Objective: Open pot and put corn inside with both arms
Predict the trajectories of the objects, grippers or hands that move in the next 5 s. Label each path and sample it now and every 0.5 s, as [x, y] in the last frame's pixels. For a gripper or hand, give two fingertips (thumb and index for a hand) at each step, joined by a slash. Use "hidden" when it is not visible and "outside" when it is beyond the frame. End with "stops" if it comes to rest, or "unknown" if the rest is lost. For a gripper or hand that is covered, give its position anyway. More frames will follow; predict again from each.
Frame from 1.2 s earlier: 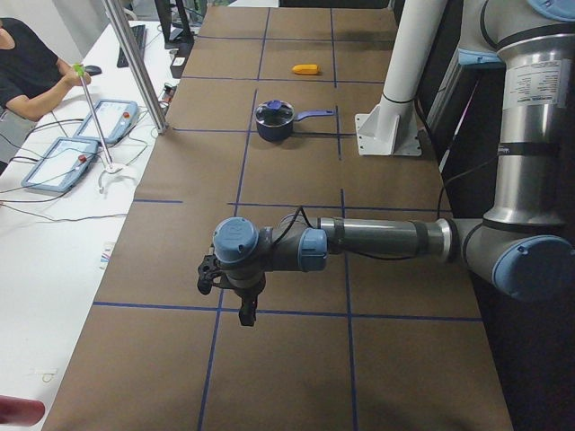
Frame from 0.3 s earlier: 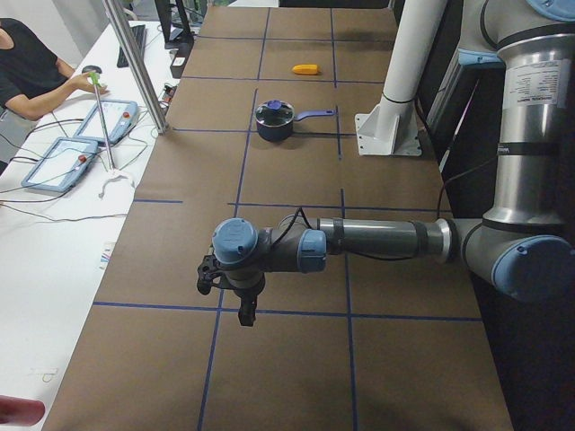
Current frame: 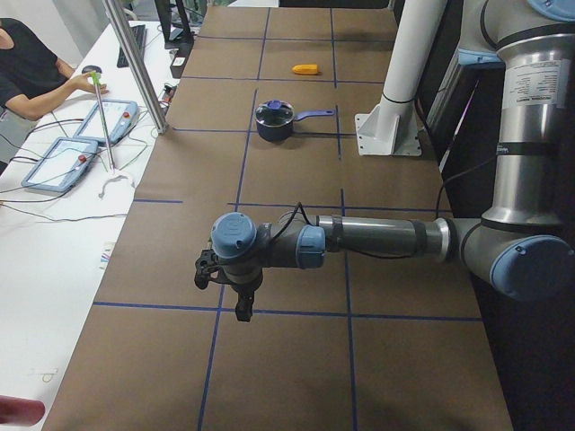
reacher stick with green handle: [105, 131] [99, 126] [93, 121] [87, 115] [88, 115] [89, 116] [91, 117] [90, 116] [90, 116] [89, 116] [77, 118]
hand on the left: [93, 79]/[102, 89] [84, 75]/[92, 82] [75, 72]/[83, 76] [66, 68]/[73, 69] [68, 70]/[75, 71] [70, 71]/[78, 74] [73, 73]/[81, 76] stops
hand on the right: [93, 81]/[107, 90] [81, 76]/[89, 81] [70, 70]/[70, 72] [59, 65]/[52, 62] [62, 65]/[58, 66] [65, 66]/[65, 69] [69, 66]/[73, 73] stops
robot's left gripper: [249, 314]/[255, 281] [245, 290]/[252, 258] [236, 239]/[244, 208] [234, 172]/[243, 147] [239, 148]/[248, 128] [275, 133]/[281, 116] [288, 112]/[289, 97] [284, 107]/[284, 93] [277, 108]/[278, 94] [275, 111]/[276, 97] [274, 113]/[275, 100]

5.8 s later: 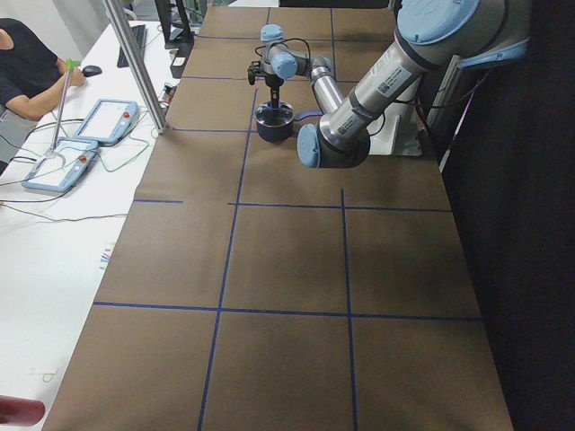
glass lid with blue knob: [274, 111] [275, 109] [276, 109] [277, 123] [278, 137] [278, 151] [277, 163] [276, 167] [276, 171] stops
reacher stick with green handle: [58, 121] [60, 121] [61, 121] [69, 119] [77, 116] [83, 114] [88, 113] stops
robot's left gripper: [276, 113]/[276, 104] [277, 107]/[277, 97] [278, 109]/[278, 99] [278, 126]/[279, 114] [280, 141]/[282, 130] [279, 152]/[281, 141] [278, 164]/[280, 153] [276, 172]/[278, 161] [277, 174]/[279, 162] [277, 172]/[280, 155] [277, 162]/[279, 145]
robot's right gripper: [284, 0]/outside [283, 0]/outside outside outside [274, 8]/[274, 2] [274, 22]/[276, 18] [279, 33]/[282, 27] [286, 39]/[288, 34] [289, 41]/[291, 35] [289, 41]/[292, 35] [293, 50]/[295, 43]

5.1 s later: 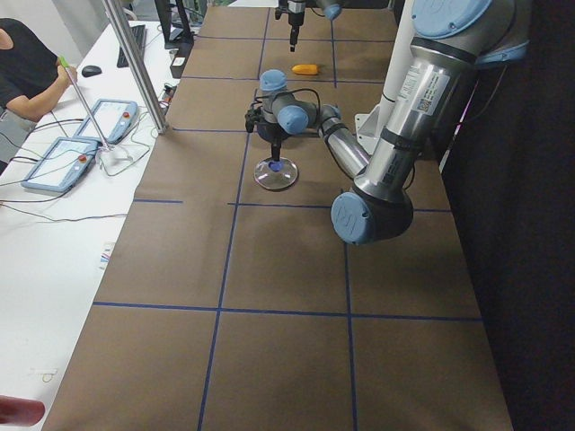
yellow corn cob: [305, 69] [305, 69] [305, 69] [303, 68] [298, 65] [291, 68] [281, 84] [279, 98] [276, 111] [275, 120] [275, 122]
robot's left gripper: [278, 158]/[279, 141] [278, 148]/[279, 130] [277, 146]/[278, 128] [279, 152]/[280, 133] [273, 170]/[276, 150] [262, 201]/[269, 179] [248, 229]/[258, 206] [249, 240]/[259, 215] [250, 246]/[259, 221] [255, 267]/[264, 239] [258, 302]/[266, 270]
robot's right gripper: [294, 54]/[297, 47] [304, 69]/[305, 60] [308, 74]/[309, 64] [308, 74]/[309, 66] [306, 69]/[307, 65] [293, 69]/[294, 65] [282, 91]/[283, 87] [277, 108]/[278, 103] [275, 111]/[277, 104] [274, 111]/[278, 99] [268, 101]/[272, 90]

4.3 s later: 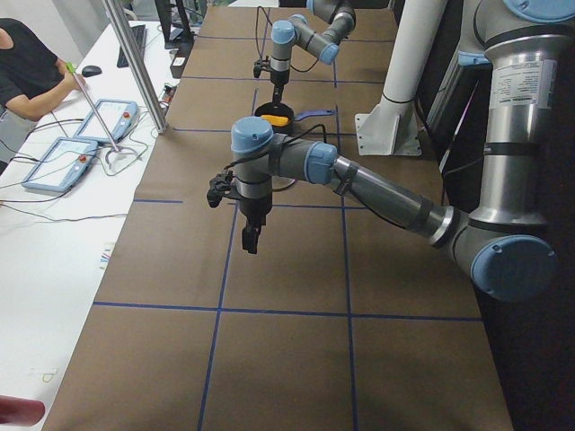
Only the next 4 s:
robot's left gripper: [254, 257]/[263, 231] [256, 288]/[265, 258] [255, 315]/[261, 281] [253, 315]/[257, 281] [250, 316]/[256, 283] [254, 319]/[259, 286] [255, 321]/[260, 287] stops
robot's right gripper: [274, 112]/[278, 100] [272, 108]/[276, 96] [262, 82]/[265, 72] [257, 46]/[257, 36] [270, 20]/[268, 12] [282, 8]/[280, 1] [285, 5]/outside [286, 1]/outside outside

